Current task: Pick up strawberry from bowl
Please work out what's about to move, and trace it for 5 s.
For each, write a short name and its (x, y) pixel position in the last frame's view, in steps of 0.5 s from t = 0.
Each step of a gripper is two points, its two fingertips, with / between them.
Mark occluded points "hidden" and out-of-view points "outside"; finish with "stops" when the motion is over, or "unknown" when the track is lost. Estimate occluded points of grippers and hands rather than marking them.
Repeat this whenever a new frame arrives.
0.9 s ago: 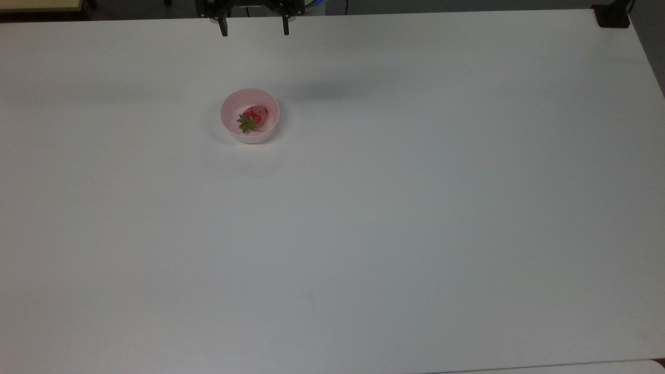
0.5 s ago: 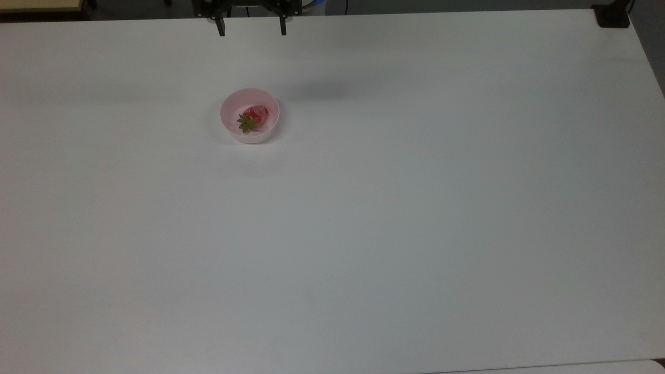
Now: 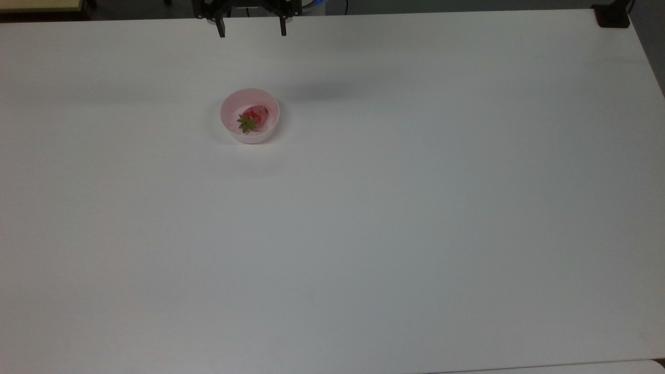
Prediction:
red toy strawberry: (253, 118) (253, 118) (253, 118) (253, 118) (253, 119) (254, 120) (254, 119) (241, 109) (181, 85) (136, 82) (122, 89)
black two-finger gripper: (222, 36)/(284, 35) (207, 76)/(267, 74) (196, 121)/(248, 114) (211, 122)/(259, 114) (226, 124)/(267, 115) (238, 125)/(264, 117) (242, 124)/(263, 118) (229, 114)/(252, 108) (169, 93)/(194, 86) (124, 88)/(150, 82) (95, 92)/(133, 88)

